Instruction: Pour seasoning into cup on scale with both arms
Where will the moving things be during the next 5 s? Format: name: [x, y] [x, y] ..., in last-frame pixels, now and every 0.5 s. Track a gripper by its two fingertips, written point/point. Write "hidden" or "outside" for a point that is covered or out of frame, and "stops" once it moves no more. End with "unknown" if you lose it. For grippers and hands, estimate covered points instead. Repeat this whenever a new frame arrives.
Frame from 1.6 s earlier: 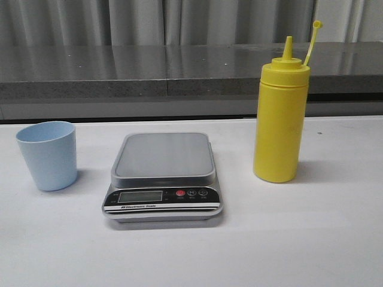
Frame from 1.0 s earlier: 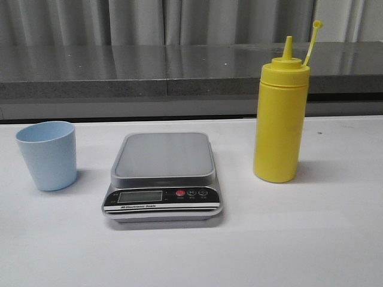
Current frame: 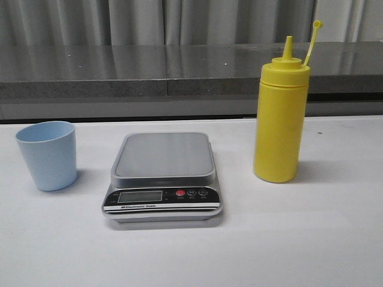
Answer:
light blue cup: [48, 155] [48, 155] [48, 155] [48, 155] [49, 155] [54, 145] [76, 102] [138, 86] [154, 116] [154, 124] [153, 129]
robot's left gripper: outside outside outside/[29, 107] [21, 149]/[51, 149] [31, 151]/[44, 151] [37, 147]/[39, 147] [52, 87]/[53, 87] [135, 74]/[136, 74] [143, 110]/[147, 110] [138, 107]/[154, 108] [130, 27]/[132, 27]

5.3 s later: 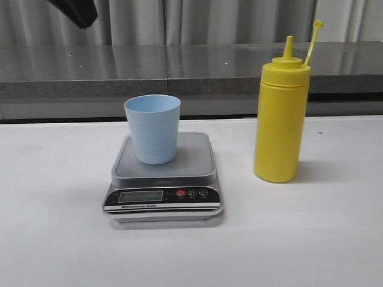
robot's left gripper: [86, 13]/[86, 13] outside outside outside outside stops
robot's right gripper: outside outside outside outside outside outside outside [335, 101]/outside [276, 112]/[316, 111] [256, 114]/[289, 115] [256, 116]/[286, 113]

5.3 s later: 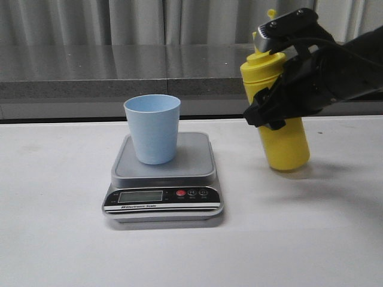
yellow squeeze bottle: [276, 108] [263, 57] [250, 7] [232, 19] [240, 14] [278, 17] [278, 75] [264, 107] [264, 115] stops
robot's right gripper: [250, 114]/[274, 100] [245, 72]/[253, 42] [233, 32]/outside [222, 48]/[201, 19] [212, 23]/outside [247, 10]/outside [251, 79]/[280, 70] [239, 117]/[267, 110] [237, 116]/[271, 108] [251, 108]/[288, 100] [303, 73]/[318, 70]

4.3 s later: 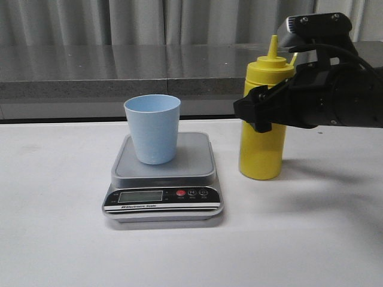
robot's right gripper: [242, 107]/[277, 100] [274, 97]/[310, 90] [343, 51]/[343, 51] outside outside outside outside outside outside stops

